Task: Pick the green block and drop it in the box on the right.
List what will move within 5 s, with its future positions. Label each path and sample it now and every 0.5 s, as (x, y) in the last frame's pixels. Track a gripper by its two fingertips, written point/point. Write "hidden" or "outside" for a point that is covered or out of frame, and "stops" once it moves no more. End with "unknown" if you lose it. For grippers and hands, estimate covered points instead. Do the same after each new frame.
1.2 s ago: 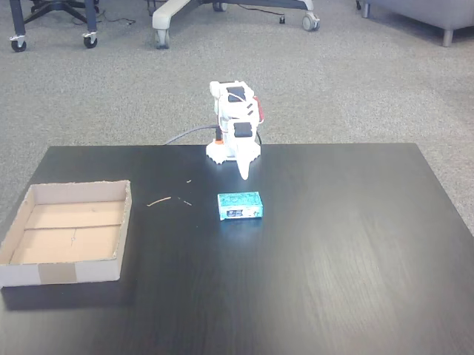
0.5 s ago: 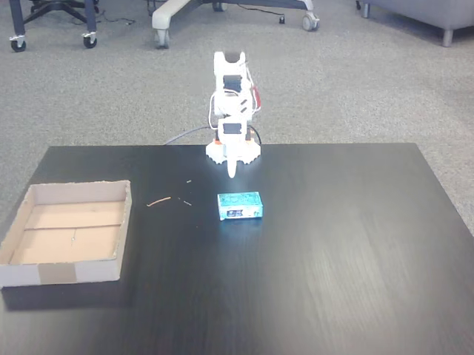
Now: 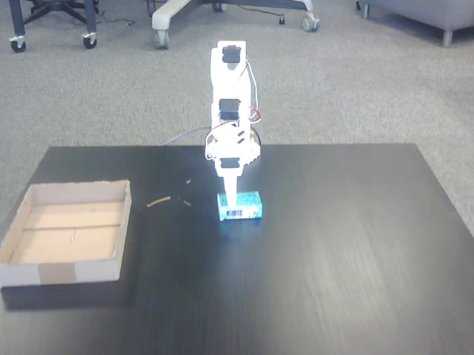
teal green block: (240, 206) (223, 182) (119, 145) (59, 186) (88, 214) (84, 220) stops
white robot gripper: (232, 209)/(232, 196) (215, 190)/(219, 175) (105, 145)/(125, 140) (40, 183)/(68, 179) (115, 166)/(135, 160) (207, 133)/(212, 131) (237, 178)/(236, 175) (241, 178)/(240, 176) stops

